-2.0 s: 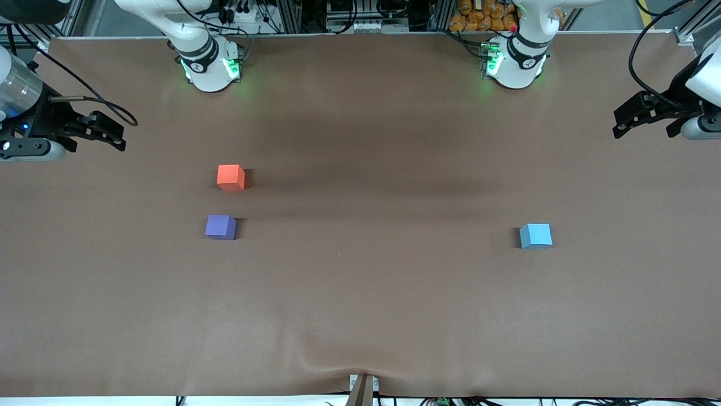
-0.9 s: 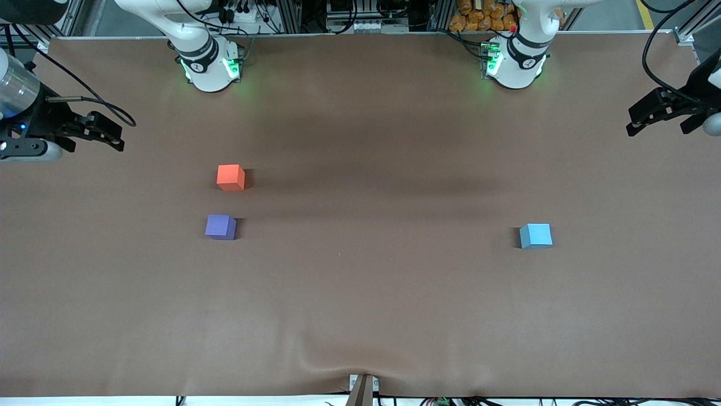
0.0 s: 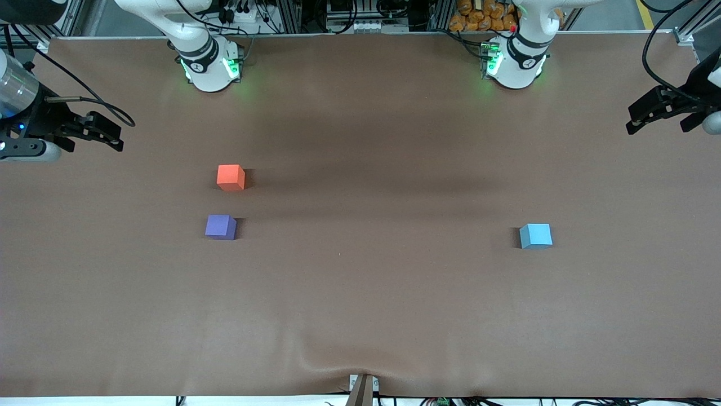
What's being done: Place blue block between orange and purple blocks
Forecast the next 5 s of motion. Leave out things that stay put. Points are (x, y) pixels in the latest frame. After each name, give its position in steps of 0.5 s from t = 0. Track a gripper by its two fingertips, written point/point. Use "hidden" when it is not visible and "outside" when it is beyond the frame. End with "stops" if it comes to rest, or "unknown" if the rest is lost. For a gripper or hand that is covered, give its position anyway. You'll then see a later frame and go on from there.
robot's left gripper: (630, 131)/(681, 128) (632, 129)/(683, 127) (608, 166)/(654, 164) (568, 203)/(605, 201) (545, 224)/(578, 222) (534, 228)/(565, 226) (526, 233)/(556, 231) (523, 236)/(552, 235) (524, 237)/(543, 237) (476, 236)/(496, 238) (382, 214)/(402, 214)

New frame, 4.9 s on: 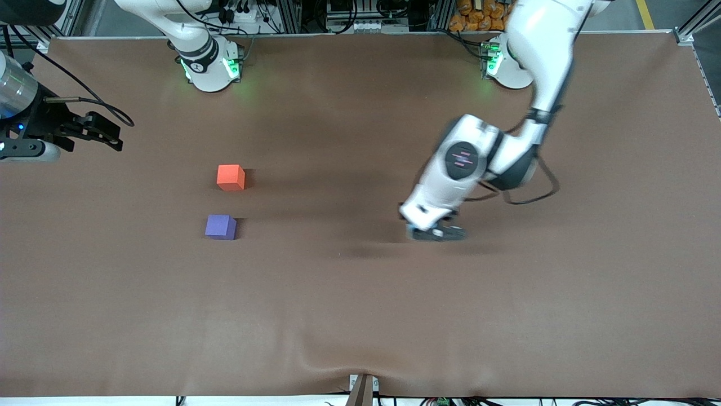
light blue block: hidden hidden (330, 194) (330, 194) (330, 194) (330, 194) (330, 194) (330, 194) (329, 195) (328, 195) (287, 198)
robot's left gripper: (409, 221)/(429, 221) (334, 202)/(353, 200) (317, 189)/(341, 188) (327, 190)/(359, 185) (439, 207)/(479, 196) (551, 194)/(596, 184) (630, 175)/(675, 165) (630, 166)/(676, 156) (623, 148)/(670, 140) (624, 131)/(671, 123) (633, 131)/(681, 124)
robot's right gripper: (75, 147)/(119, 147) (75, 148)/(120, 147) (80, 152)/(123, 151) (110, 173)/(150, 172) (165, 189)/(203, 191) (234, 196)/(268, 199) (294, 202)/(325, 204) (310, 193)/(339, 194) (316, 188)/(345, 188) (318, 193)/(336, 193) (279, 198)/(299, 200)

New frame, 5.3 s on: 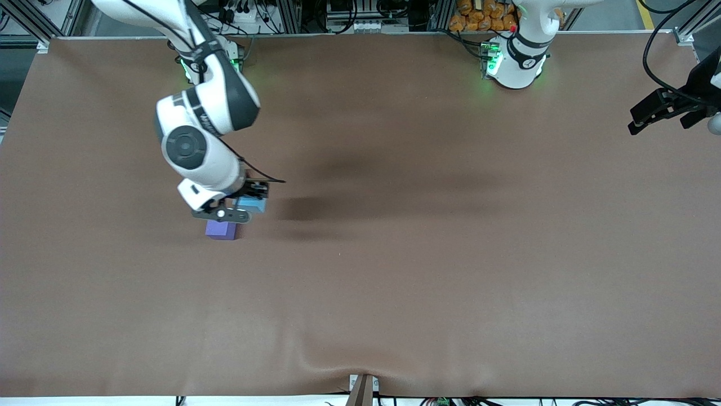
light blue block: (252, 200) (216, 195) (214, 196) (220, 198) (224, 198) stops
robot's right gripper: (241, 194)/(261, 196) (204, 190)/(223, 191) (203, 191)/(222, 193) (208, 192)/(226, 193) (213, 195)/(231, 196) (216, 196)/(234, 197) (216, 196)/(235, 198) (207, 196)/(236, 198) (181, 211)/(215, 214) (133, 207)/(172, 211) (82, 172)/(126, 179)

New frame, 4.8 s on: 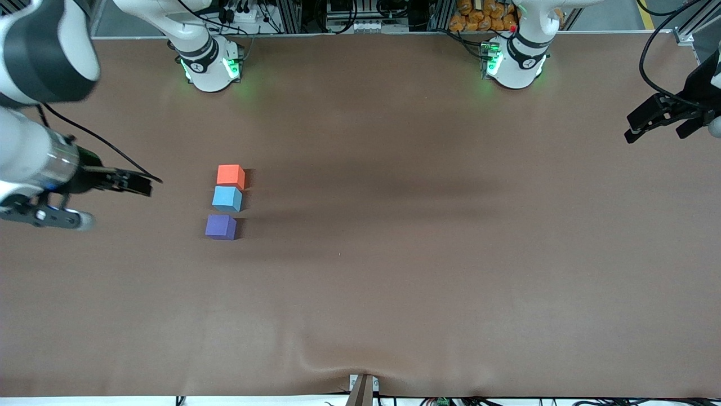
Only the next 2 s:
robot's left gripper: (629, 140)/(677, 135) (622, 131)/(669, 126) (617, 122)/(664, 118) (610, 116)/(658, 112) (611, 114)/(660, 110)
robot's right gripper: (107, 187)/(149, 192) (63, 155)/(108, 163) (70, 150)/(114, 156) (65, 145)/(110, 148) (64, 146)/(109, 148)

